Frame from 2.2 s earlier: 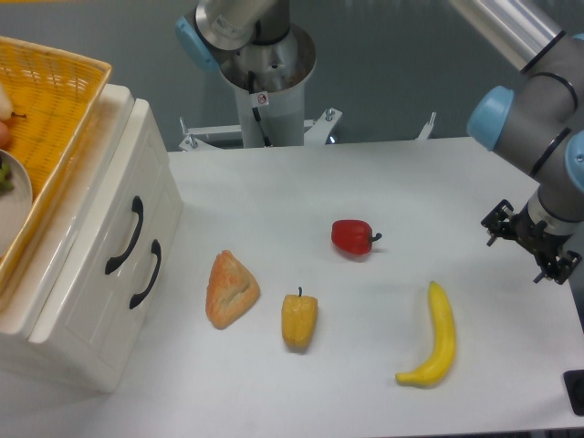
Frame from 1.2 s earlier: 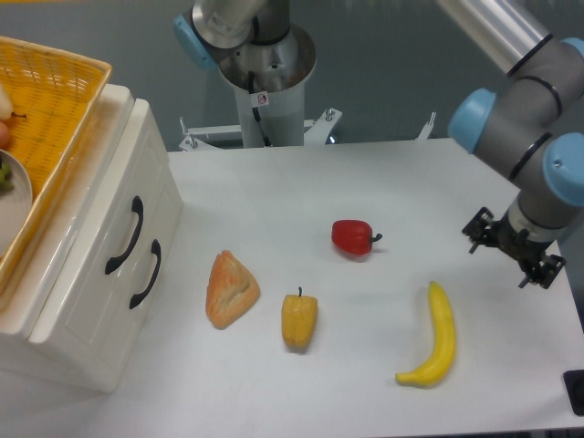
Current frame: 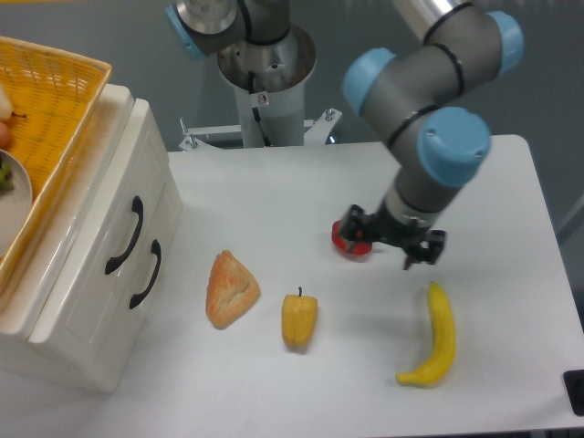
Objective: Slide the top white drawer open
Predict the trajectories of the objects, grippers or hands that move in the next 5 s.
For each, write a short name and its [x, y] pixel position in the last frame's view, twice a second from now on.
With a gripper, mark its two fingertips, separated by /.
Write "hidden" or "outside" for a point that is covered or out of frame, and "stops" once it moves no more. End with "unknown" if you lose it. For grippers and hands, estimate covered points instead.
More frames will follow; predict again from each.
gripper: [406, 263]/[353, 248] [319, 253]/[265, 234] [273, 248]/[219, 229] [216, 244]/[161, 226] [196, 253]/[143, 233] [187, 253]/[135, 232] [181, 253]/[132, 232] [176, 253]/[128, 233] [173, 253]/[131, 235] [161, 246]/[122, 229] [156, 245]/[127, 233]

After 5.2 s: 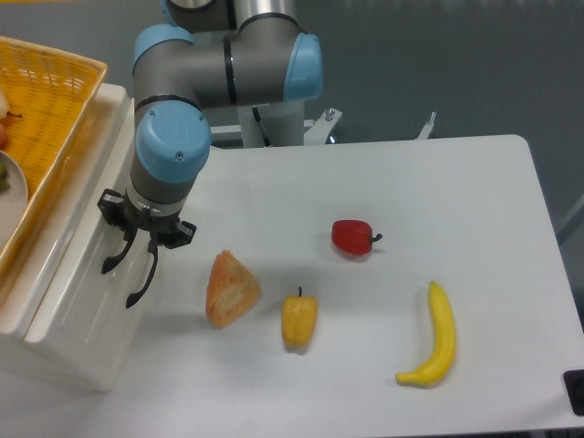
top white drawer: [58, 228] [62, 229] [62, 229] [66, 233] [77, 236] [88, 239] [100, 242] [112, 244] [125, 245] [141, 247] [160, 249]
white drawer cabinet: [65, 246] [67, 245] [66, 246] [69, 249] [72, 251] [75, 254] stops
yellow wicker basket with food: [36, 145] [37, 145] [36, 145] [39, 150] [42, 155] [44, 160] stops
gripper: [154, 245]/[129, 234] [147, 242]/[134, 237] [142, 241]/[137, 239] [145, 245]/[143, 244] [165, 255]/[163, 254] [168, 258]/[166, 257] [182, 259]/[180, 258] [189, 260]/[187, 259] [202, 262]/[200, 261] [230, 264]/[228, 263] [253, 265]/[251, 264]

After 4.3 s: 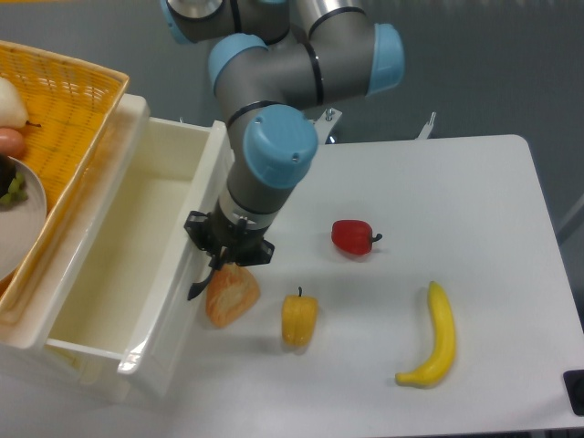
top white drawer: [132, 246] [152, 248] [170, 249] [186, 250] [179, 249] [174, 248] stops
yellow wicker basket with food: [46, 164] [46, 164] [47, 167] [54, 179] stops
gripper: [217, 263]/[215, 262] [244, 265]/[242, 264] [267, 264]/[265, 264] [287, 265]/[285, 264] [305, 269]/[271, 255] [308, 270]/[268, 253] [312, 277]/[264, 257] [323, 277]/[273, 257] [357, 274]/[305, 255] [413, 268]/[362, 247] [463, 264]/[420, 232]

